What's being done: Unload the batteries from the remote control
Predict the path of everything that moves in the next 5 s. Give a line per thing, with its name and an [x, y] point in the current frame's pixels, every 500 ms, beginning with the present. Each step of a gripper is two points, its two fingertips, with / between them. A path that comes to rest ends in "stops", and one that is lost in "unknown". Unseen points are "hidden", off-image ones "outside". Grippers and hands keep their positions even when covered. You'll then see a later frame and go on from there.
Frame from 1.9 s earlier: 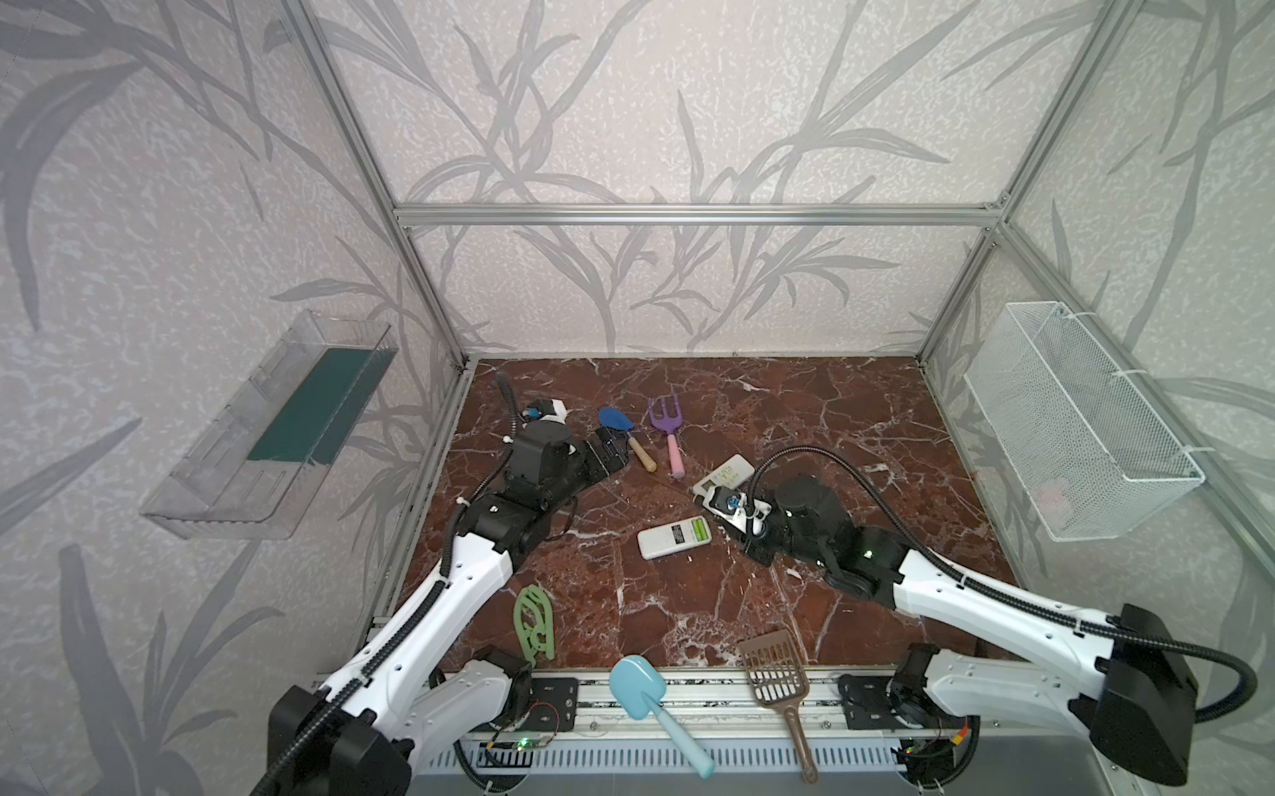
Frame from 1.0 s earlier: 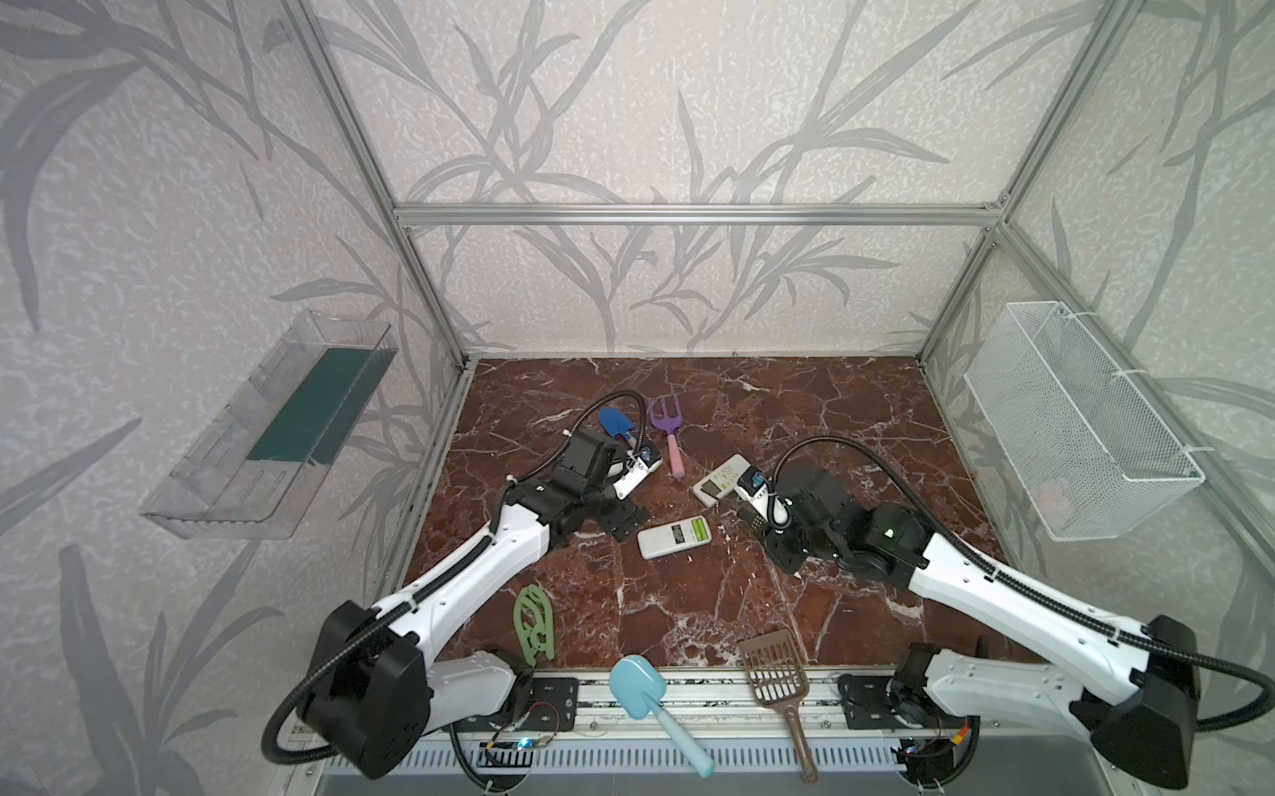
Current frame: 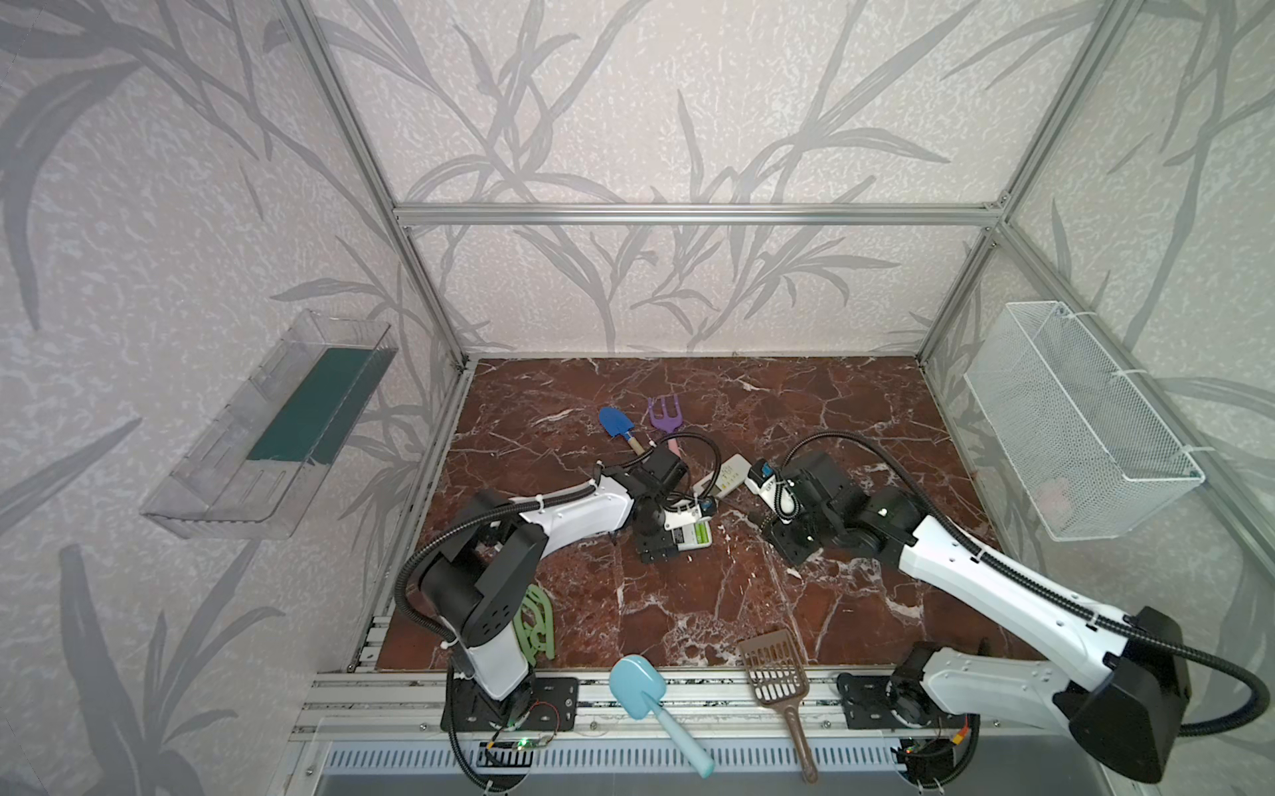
green battery: [703, 531] [695, 537] [686, 544] [681, 547] stops
robot's left gripper: [661, 513]/[669, 554] [659, 508]/[665, 550] [658, 490]/[666, 532] [654, 460]/[672, 498] [667, 461]/[702, 486] [662, 491]/[700, 508] [670, 500]/[706, 515] [669, 509]/[703, 522] [674, 517]/[700, 528] stops
robot's right gripper: [766, 535]/[775, 526] [757, 541]/[766, 532] [752, 553]/[761, 545] [754, 564]/[762, 556] [765, 556]/[772, 546] [770, 558]/[776, 545] [765, 561]/[769, 548] [762, 560]/[765, 546] [761, 562]/[762, 547] [756, 553]/[755, 539] [748, 551]/[747, 536]

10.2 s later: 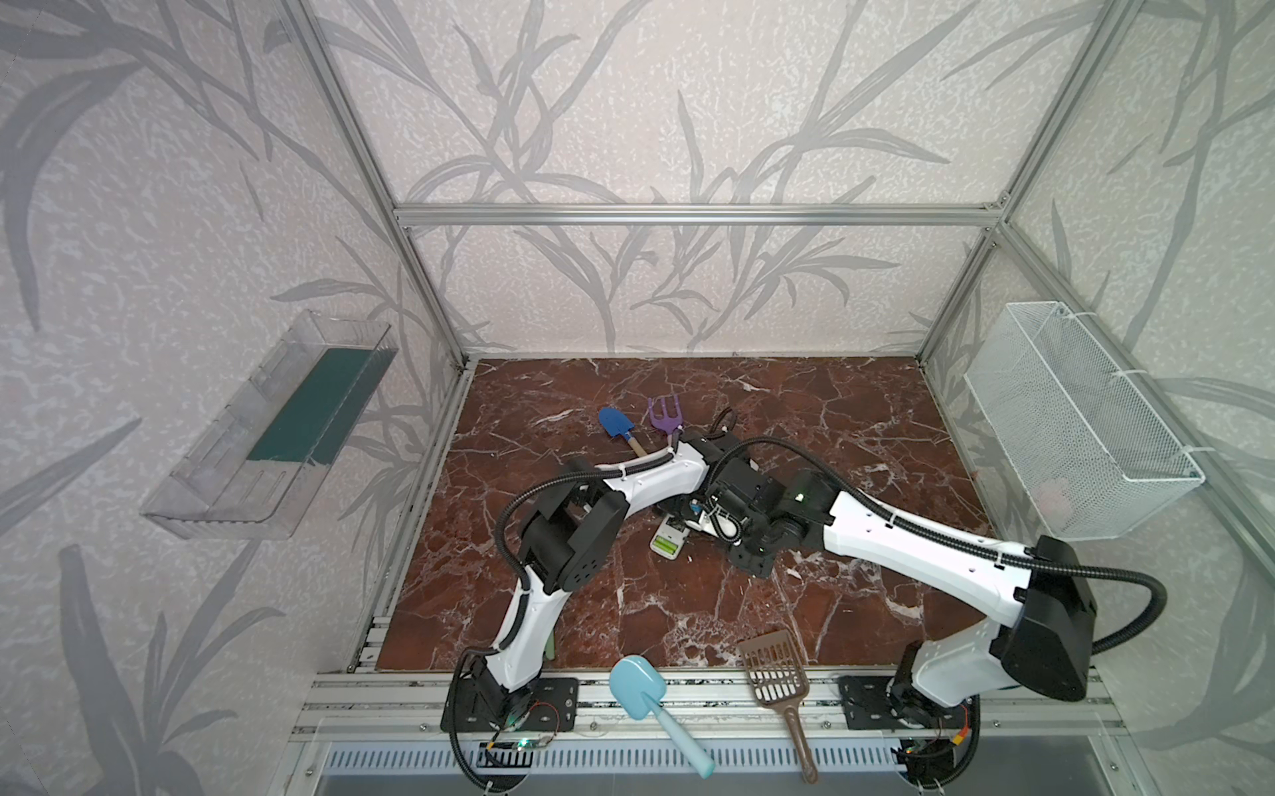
robot's left gripper: [669, 517]/[700, 532] [678, 500]/[713, 517] [685, 502]/[708, 513] [684, 501]/[705, 511] [681, 500]/[701, 509] [675, 499]/[700, 512] [666, 502]/[700, 512] [649, 509]/[683, 510] stops

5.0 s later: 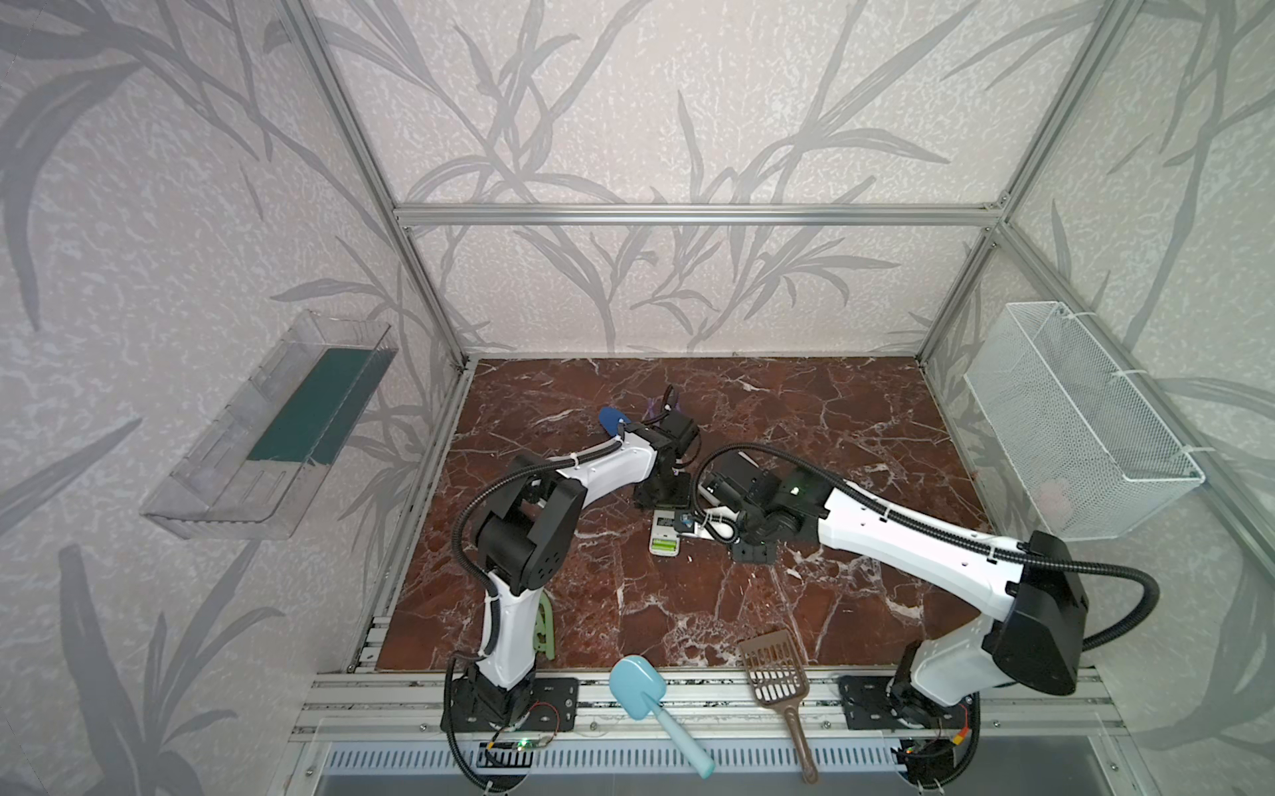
green battery: [663, 547] [661, 547] [661, 547] [661, 547] [661, 547] [661, 547] [661, 547] [659, 545] [659, 547] [659, 551] [656, 600]
robot's right gripper: [736, 542]/[736, 527] [735, 544]/[735, 530] [734, 548]/[733, 534] [732, 544]/[731, 530] [727, 544]/[725, 530] [729, 555]/[729, 541] [735, 573]/[740, 560] [736, 580]/[742, 569] [735, 583]/[742, 573] [730, 581]/[737, 571] [722, 585]/[730, 574]

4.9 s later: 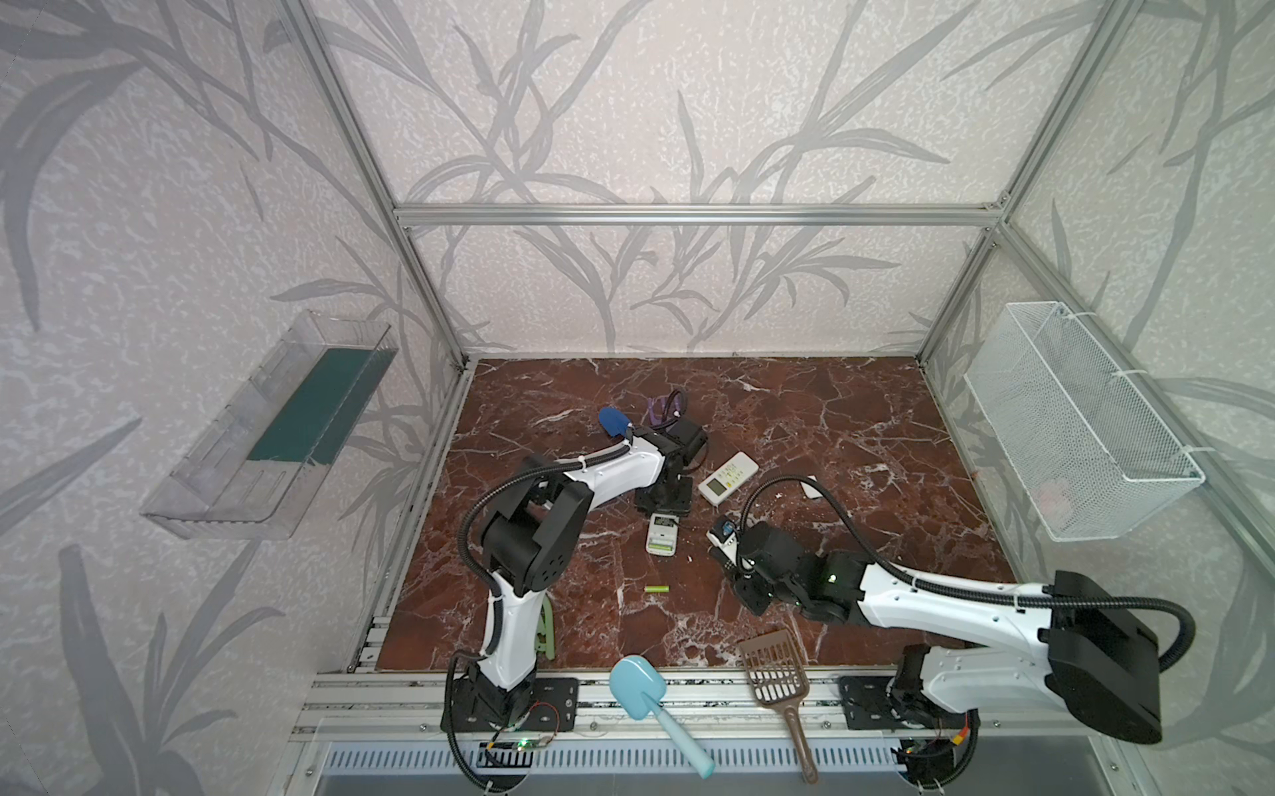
green battery: [655, 589] [657, 631] [663, 659] [667, 640] [671, 626] [674, 619] stops
robot's left gripper: [656, 509]/[679, 511] [656, 508]/[679, 510] [656, 508]/[679, 510] [656, 508]/[679, 510] [656, 508]/[679, 510] [656, 508]/[679, 510] [656, 508]/[679, 510] [656, 508]/[679, 510] [657, 507]/[679, 510] [645, 499]/[686, 507] [642, 474]/[684, 480]
robot's right gripper: [728, 574]/[736, 564] [712, 651]/[713, 637] [707, 671]/[709, 659] [703, 657]/[705, 646] [703, 641]/[707, 630] [706, 637]/[710, 625] [714, 631]/[719, 620] [721, 614]/[727, 604] [739, 572]/[748, 564] [749, 573]/[757, 566] [720, 572]/[728, 564]

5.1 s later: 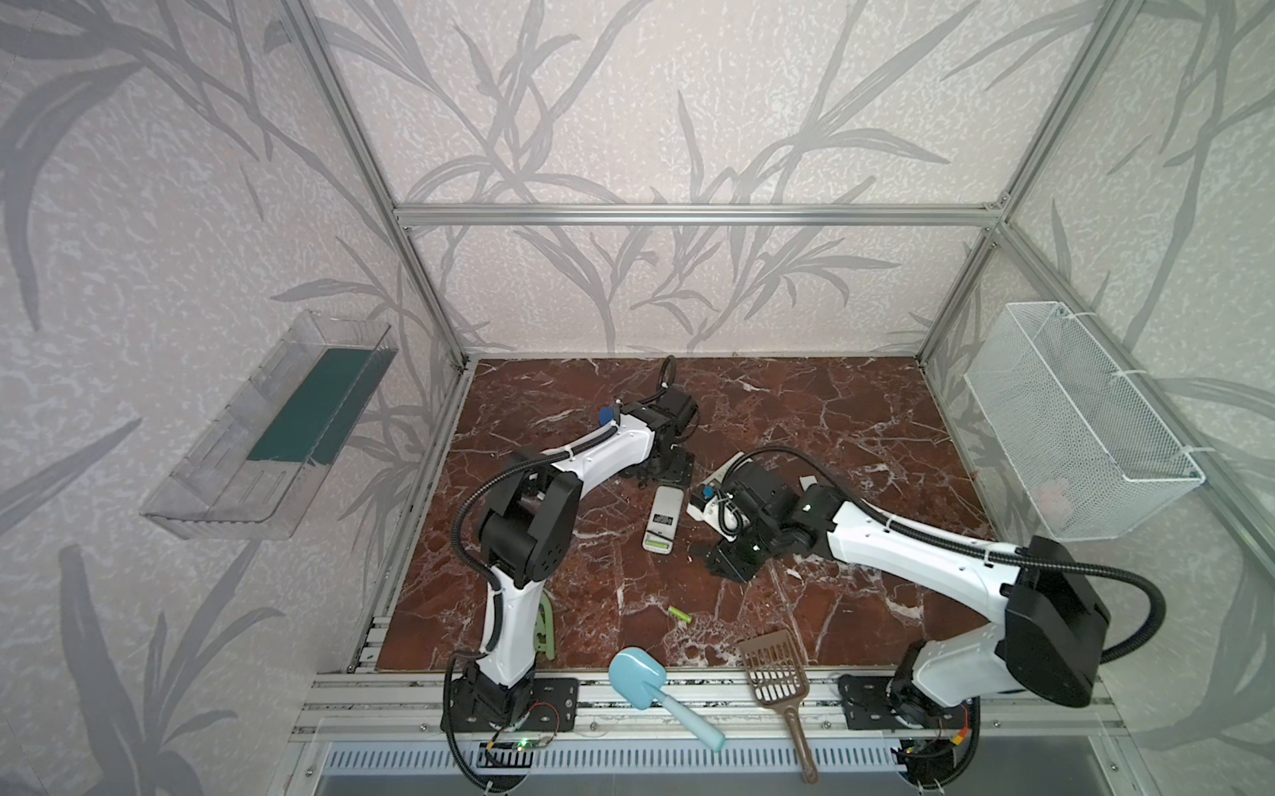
robot's left gripper: [638, 471]/[680, 477] [602, 461]/[646, 462] [604, 458]/[650, 463] [616, 472]/[656, 479] [619, 486]/[654, 491] [626, 505]/[661, 511] [628, 503]/[671, 512] [652, 526]/[689, 536] [648, 530]/[680, 541] [656, 529]/[679, 539] [659, 530]/[681, 539]
robot's right gripper: [710, 570]/[718, 562] [690, 570]/[697, 561] [714, 578]/[723, 569] [729, 570]/[738, 561] [733, 557]/[742, 549] [739, 554]/[748, 546] [749, 547]/[758, 540] [736, 545]/[745, 538] [732, 546]/[741, 540] [727, 551]/[737, 545] [721, 548]/[731, 542]

